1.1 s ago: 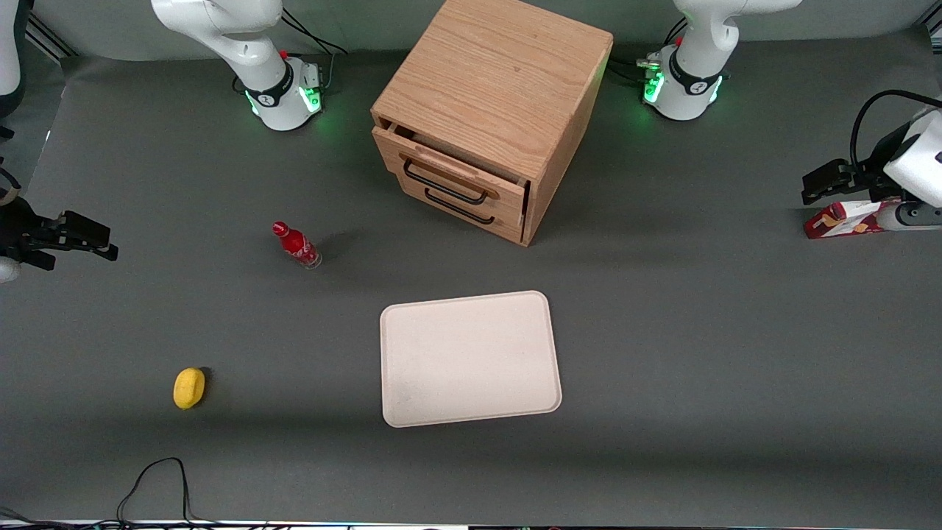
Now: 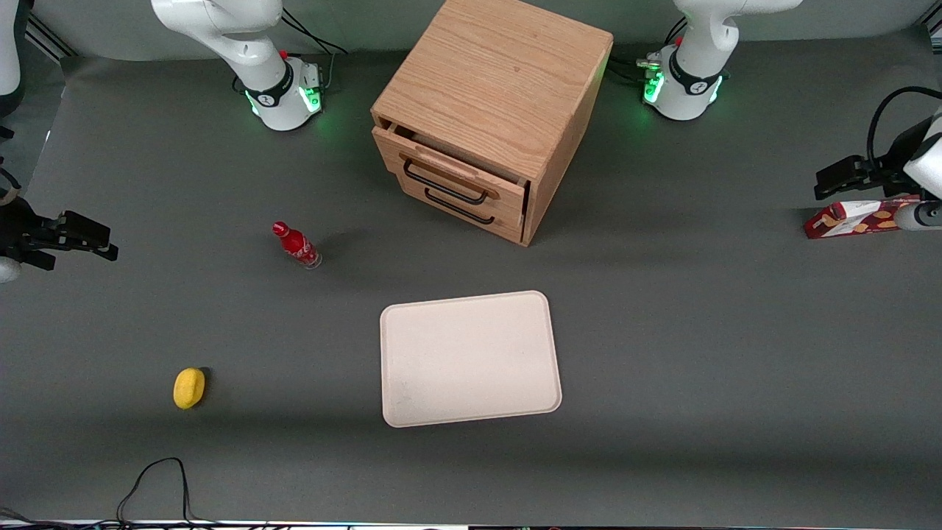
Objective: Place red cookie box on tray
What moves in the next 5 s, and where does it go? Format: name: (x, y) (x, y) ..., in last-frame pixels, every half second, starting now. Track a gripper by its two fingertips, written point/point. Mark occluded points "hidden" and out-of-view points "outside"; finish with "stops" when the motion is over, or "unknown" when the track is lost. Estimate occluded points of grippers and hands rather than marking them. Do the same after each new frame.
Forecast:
red cookie box: (870, 216) (870, 216) (870, 216) (870, 216) (870, 216) (870, 216) (870, 216) (870, 216) (869, 216) (867, 218) (889, 223)
gripper: (817, 195)/(881, 192) (906, 176)/outside outside outside outside (939, 140)/outside (902, 152)/(921, 188) (887, 173)/(901, 209) (878, 191)/(888, 217) (879, 209)/(879, 210) (908, 219)/(909, 220)

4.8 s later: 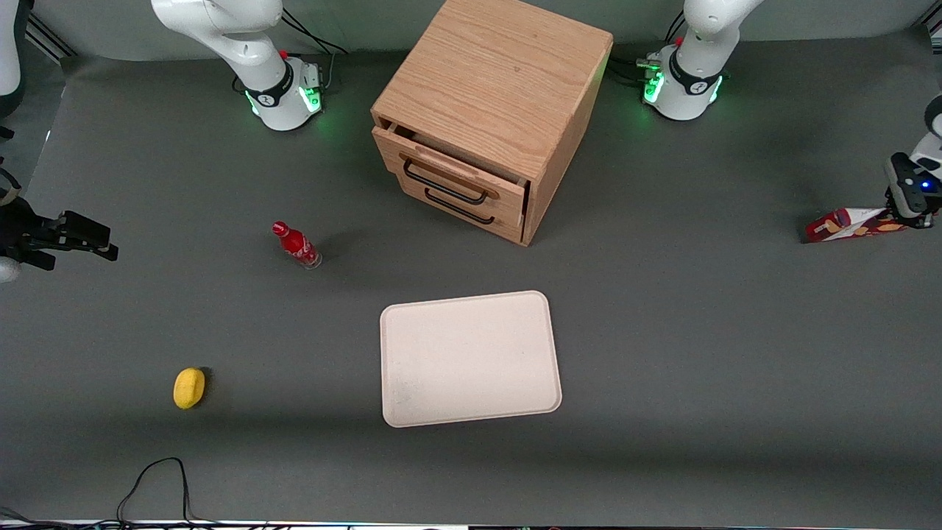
red cookie box: (867, 221) (918, 226) (913, 236) (854, 248) (699, 282) (576, 321) (544, 340) stops
gripper: (883, 216)/(884, 217) outside outside (877, 228)/(879, 229) (694, 257)/(696, 257) (567, 320)/(568, 320) (537, 335)/(538, 335) (536, 338)/(538, 338) (526, 340)/(552, 338) (538, 346)/(584, 341) (654, 291)/(709, 290)

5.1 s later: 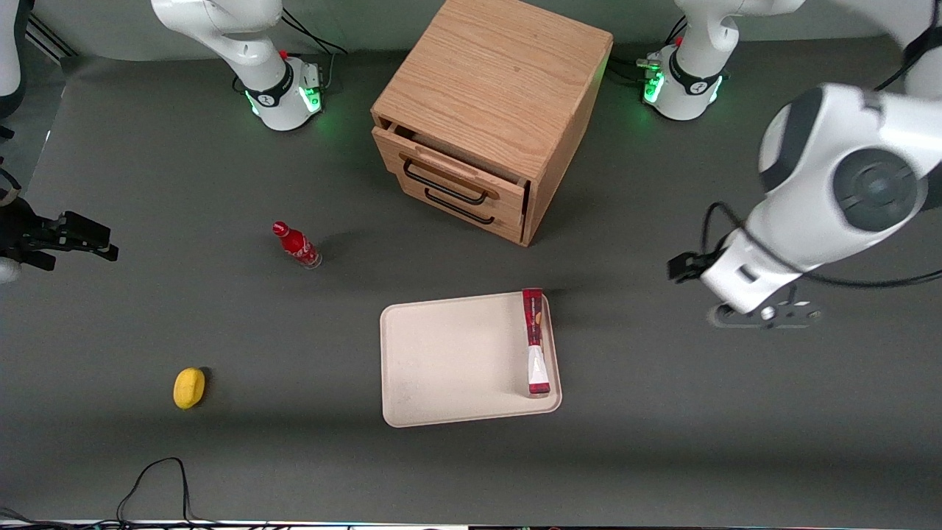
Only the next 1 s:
gripper: (682, 277)/(739, 277) (775, 221)/(835, 219) (837, 215)/(898, 208)

